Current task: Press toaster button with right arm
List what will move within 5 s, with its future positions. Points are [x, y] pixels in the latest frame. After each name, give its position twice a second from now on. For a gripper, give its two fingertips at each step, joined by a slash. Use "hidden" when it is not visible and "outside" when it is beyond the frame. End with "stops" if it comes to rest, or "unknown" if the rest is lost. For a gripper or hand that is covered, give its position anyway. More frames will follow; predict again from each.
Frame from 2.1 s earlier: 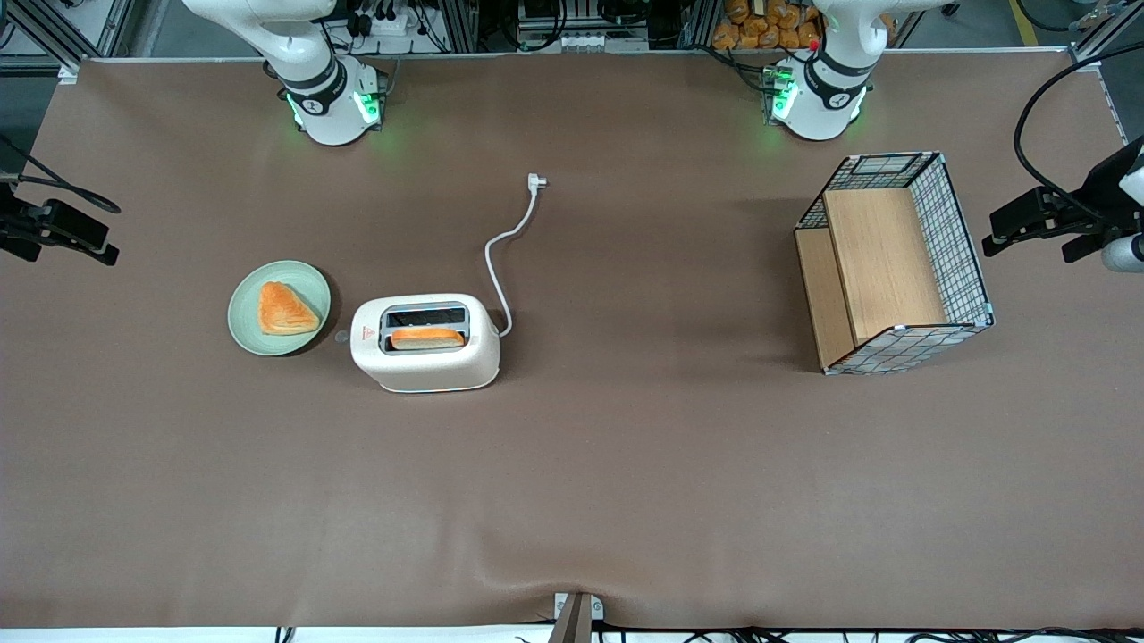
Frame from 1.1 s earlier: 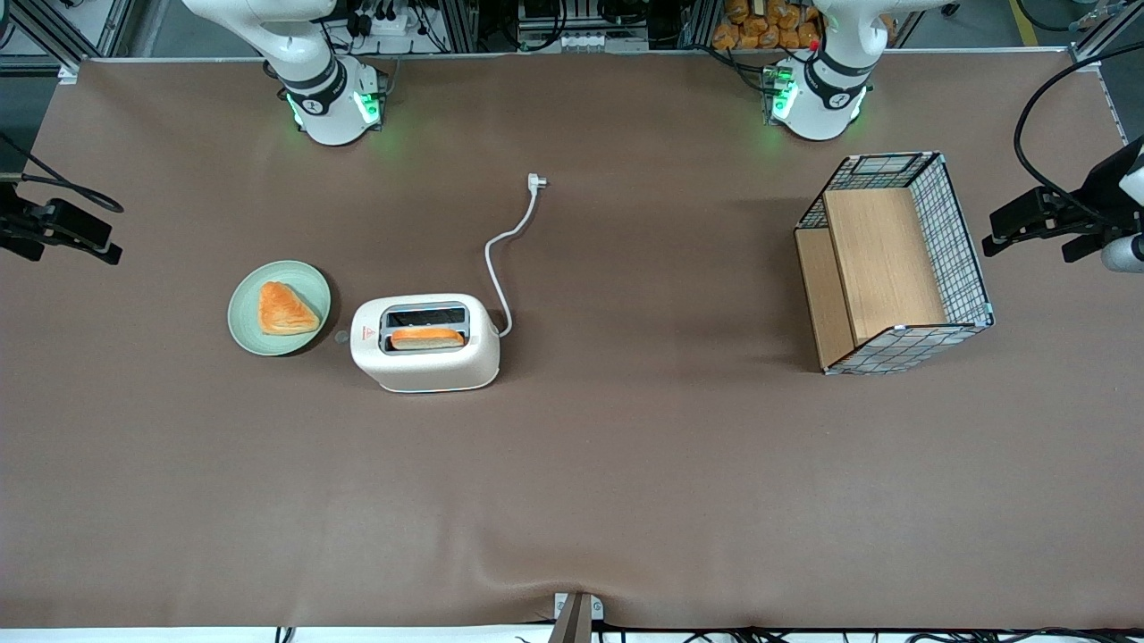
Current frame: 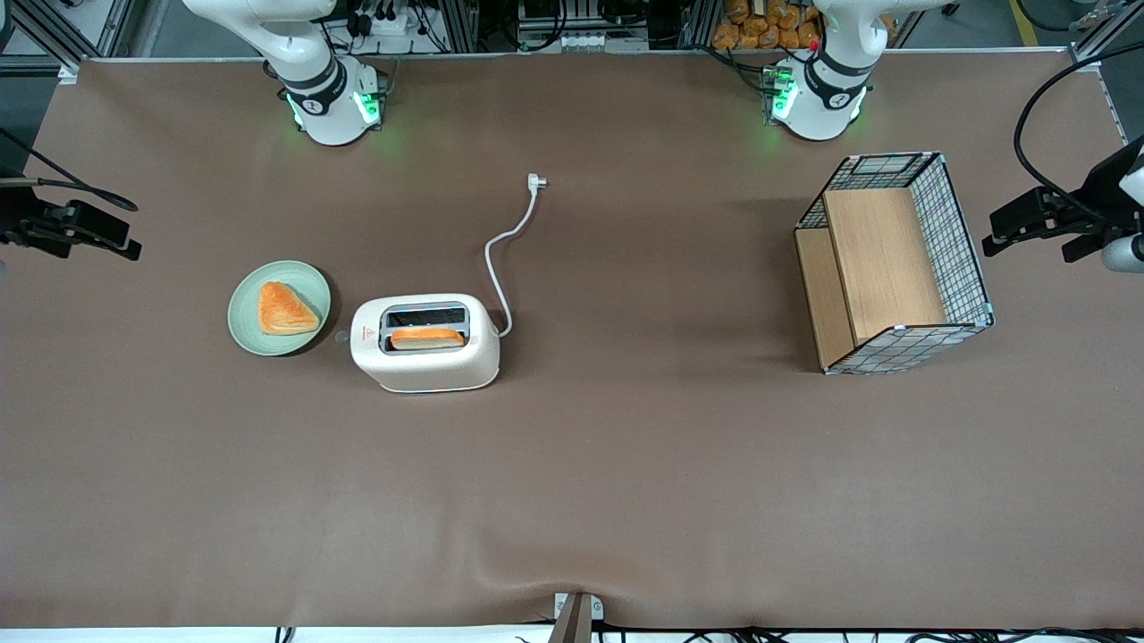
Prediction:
gripper: [73, 251]/[137, 253] [136, 256]/[151, 256] [211, 269]/[211, 269] [255, 299]/[255, 299] [298, 319]/[299, 319] [316, 331]/[316, 331] [332, 334]/[333, 334] [337, 336]/[337, 336] [340, 337]/[340, 337] stops

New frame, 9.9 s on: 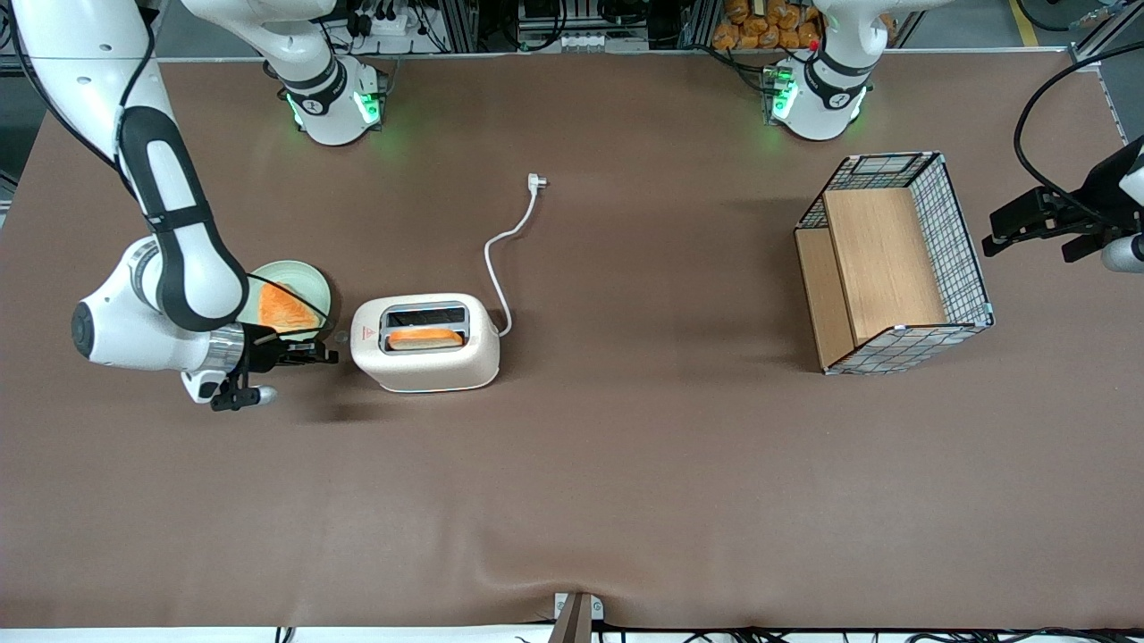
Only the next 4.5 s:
gripper: [337, 357]/[338, 357] [279, 366]/[304, 359] [193, 374]/[238, 365] [135, 325]/[186, 323] [86, 251]/[152, 255] [60, 240]/[130, 244] [53, 240]/[123, 245] stops

